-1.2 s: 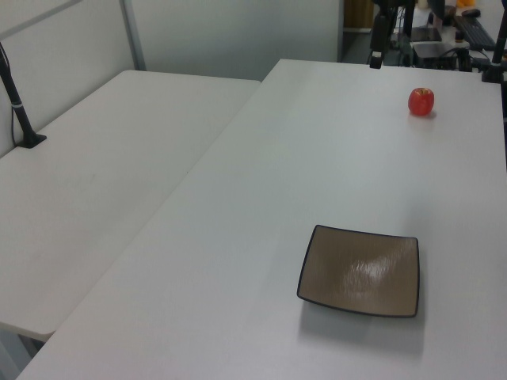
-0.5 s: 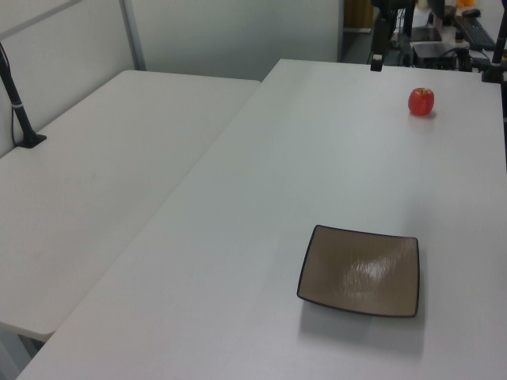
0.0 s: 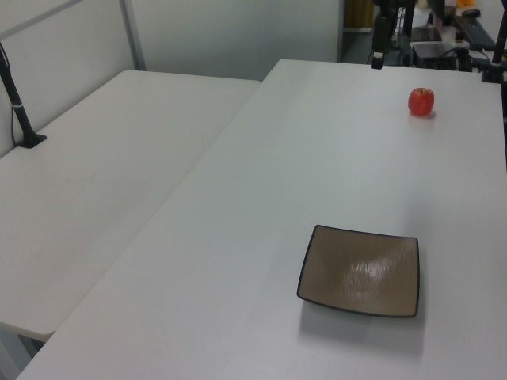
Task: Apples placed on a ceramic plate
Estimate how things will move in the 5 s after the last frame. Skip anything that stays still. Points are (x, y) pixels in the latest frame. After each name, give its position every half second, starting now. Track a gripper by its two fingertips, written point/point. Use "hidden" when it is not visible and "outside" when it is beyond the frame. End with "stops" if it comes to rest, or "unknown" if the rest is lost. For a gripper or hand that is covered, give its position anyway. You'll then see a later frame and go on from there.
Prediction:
red apple: (421, 102) (421, 102) (421, 102) (421, 102) (421, 102) (421, 102) (421, 102) (421, 101) (419, 81) (418, 47) (410, 59)
gripper: (383, 54)/(376, 68) (388, 50)/(392, 64) (397, 42)/(401, 55) (407, 34)/(408, 48) (416, 59)/(417, 75) (417, 80)/(419, 96) (418, 91)/(421, 109) (419, 98)/(422, 113) (416, 80)/(420, 94) (414, 45)/(420, 57) (405, 59)/(411, 72)

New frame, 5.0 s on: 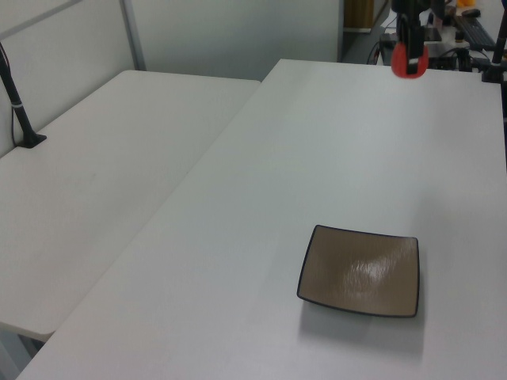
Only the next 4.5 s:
red apple: (410, 59) (393, 127) (364, 210) (352, 263) (353, 272) stops
gripper: (404, 60)/(410, 74) (388, 122)/(393, 141) (361, 209)/(360, 234) (350, 257)/(348, 285) (352, 263)/(349, 292) (350, 256)/(348, 291) (350, 205)/(345, 238) (384, 105)/(368, 125) (395, 66)/(374, 82) (391, 56)/(382, 69)

